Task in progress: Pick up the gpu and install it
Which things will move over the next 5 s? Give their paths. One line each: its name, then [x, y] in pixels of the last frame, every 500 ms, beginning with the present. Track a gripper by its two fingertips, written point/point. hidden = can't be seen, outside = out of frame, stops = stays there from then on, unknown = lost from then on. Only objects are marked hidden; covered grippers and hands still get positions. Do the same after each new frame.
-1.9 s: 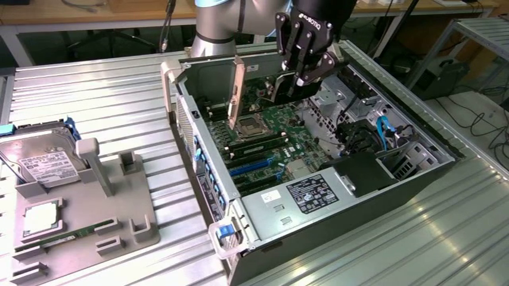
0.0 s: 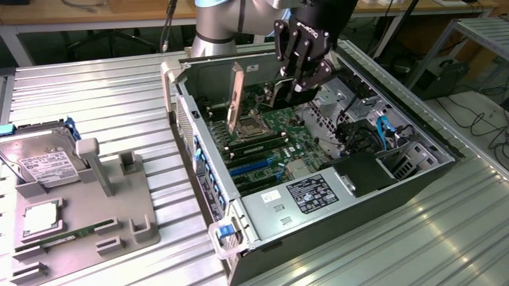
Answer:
graphics card with metal bracket: [274, 94] [273, 95] [273, 96] [272, 97] [272, 98] [271, 100] [271, 102] [270, 104] [271, 106] stops
gripper: [285, 92]/[291, 99] [285, 94]/[291, 100] [284, 95]/[290, 101] [284, 96]/[290, 102] [283, 97]/[289, 104] [283, 98]/[289, 104] [283, 99]/[289, 106] [282, 102]/[287, 109] [282, 104]/[287, 111] [287, 104]/[292, 111] [286, 105]/[292, 112]

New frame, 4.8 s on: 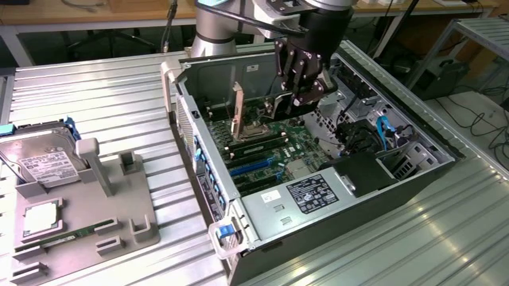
graphics card with metal bracket: [274, 107] [274, 108] [274, 110] [276, 111] [278, 112] [279, 113] [280, 115] [281, 116] [280, 118] [279, 120] [279, 122]
gripper: [286, 105]/[292, 111] [286, 106]/[291, 112] [286, 107]/[292, 113] [288, 107]/[293, 114] [290, 108]/[295, 115] [291, 109]/[297, 115] [293, 110]/[298, 116] [292, 112]/[297, 118] [292, 113]/[297, 120] stops

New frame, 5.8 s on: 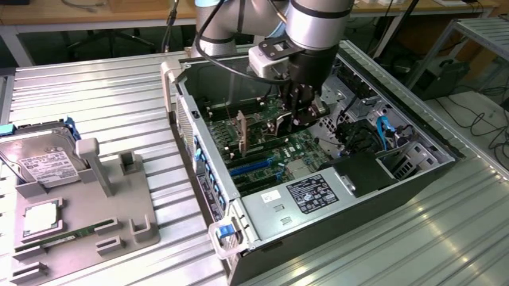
graphics card with metal bracket: [278, 126] [277, 130] [275, 134] [274, 137] [272, 139] [270, 140] [269, 141] stops
gripper: [288, 122]/[293, 129] [288, 127]/[293, 134] [286, 131]/[291, 137] [285, 134]/[289, 140] [284, 135]/[288, 142] [281, 137]/[285, 143] [279, 139]/[283, 145] stops

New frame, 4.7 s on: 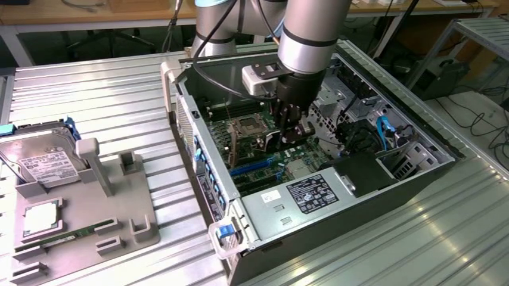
graphics card with metal bracket: [267, 142] [266, 143] [265, 145] [264, 146] [262, 147] [261, 150] [258, 152] [257, 153] stops
gripper: [278, 139]/[282, 146] [275, 141]/[279, 147] [275, 141]/[279, 148] [273, 143]/[277, 149] [272, 145]/[276, 151] [271, 147]/[274, 153] [269, 149]/[273, 156] [267, 151]/[271, 157] stops

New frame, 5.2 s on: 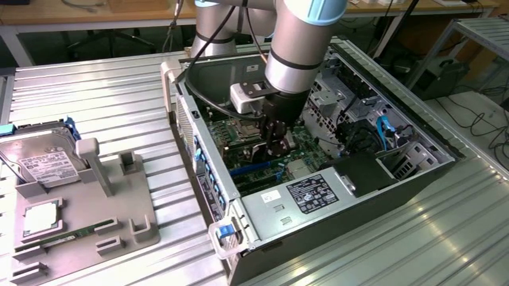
gripper: [264, 150]/[268, 157] [264, 150]/[267, 157] [261, 151]/[265, 157] [259, 152]/[263, 158] [258, 152]/[261, 159] [257, 153]/[260, 159] [257, 153]/[260, 159] [257, 153]/[260, 159] [254, 157]/[258, 164] [254, 155]/[258, 161] [253, 160]/[256, 167]

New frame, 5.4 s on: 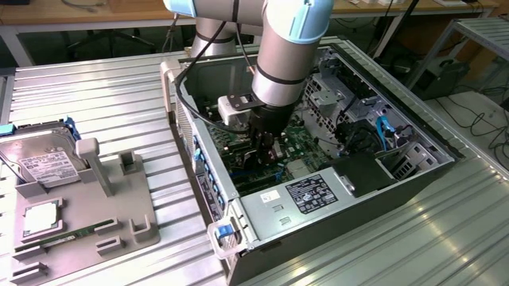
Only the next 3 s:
gripper: [253, 160]/[256, 167] [253, 160]/[256, 167] [252, 160]/[256, 167] [252, 158]/[257, 167] [254, 151]/[259, 160] [256, 144]/[261, 153] [258, 137]/[263, 147]

